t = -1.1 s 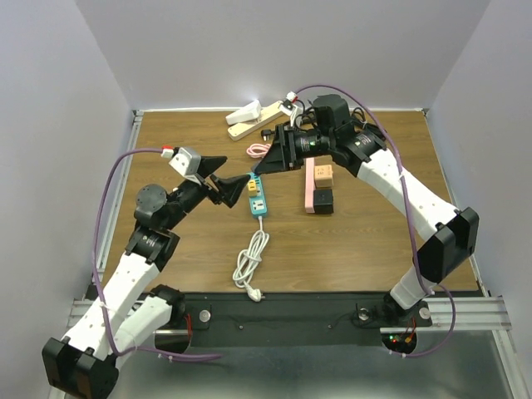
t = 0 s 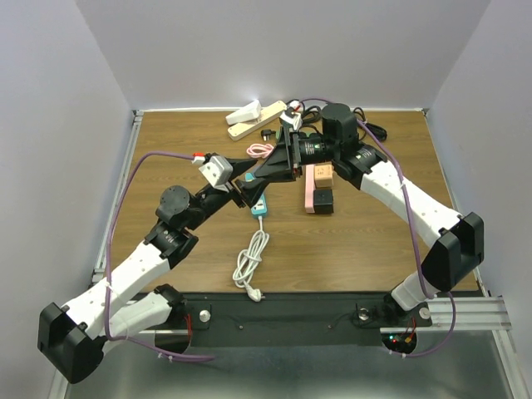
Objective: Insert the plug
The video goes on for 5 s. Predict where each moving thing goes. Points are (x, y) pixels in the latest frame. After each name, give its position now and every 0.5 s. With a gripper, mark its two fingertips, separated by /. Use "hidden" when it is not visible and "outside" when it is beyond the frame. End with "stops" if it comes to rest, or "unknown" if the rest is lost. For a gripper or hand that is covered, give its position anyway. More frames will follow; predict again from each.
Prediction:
gray plug adapter: (256, 172) (256, 171) (262, 181) (280, 195) hidden hidden hidden (287, 217) (285, 212) (274, 206) (260, 202)
robot's left gripper: (256, 158)/(271, 174) (264, 164)/(271, 173) (268, 178)/(275, 186) (282, 194)/(288, 202) (286, 199)/(291, 207) (283, 207)/(288, 215) (279, 207)/(285, 214) (271, 195)/(285, 211) (252, 193)/(272, 205) (212, 191)/(234, 190) (211, 189)/(232, 187)
robot's right gripper: (255, 175)/(258, 181) (255, 175)/(259, 182) (262, 181)/(272, 184) (272, 187)/(285, 185) (276, 198)/(289, 194) (273, 206)/(283, 201) (273, 208)/(279, 205) (276, 208)/(283, 205) (281, 207)/(288, 204) (264, 200)/(271, 198) (253, 193)/(260, 190)

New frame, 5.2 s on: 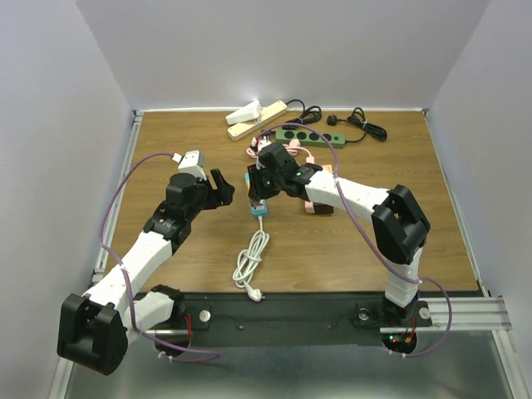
robot's left gripper: (212, 190)/(232, 187) (213, 190)/(233, 187) (213, 190)/(233, 187) (213, 190)/(233, 188) (213, 191)/(233, 189) (213, 191)/(233, 189) (213, 191)/(233, 189) (212, 192)/(233, 190) (208, 190)/(230, 188) (196, 181)/(220, 177) (190, 178)/(215, 174)
robot's right gripper: (250, 194)/(257, 192) (251, 196)/(259, 193) (252, 194)/(259, 192) (251, 194)/(259, 191) (252, 197)/(259, 195) (250, 200)/(257, 197) (253, 201)/(260, 199) (246, 196)/(266, 189) (295, 170)/(323, 169) (361, 175)/(389, 184) (368, 179)/(396, 189)

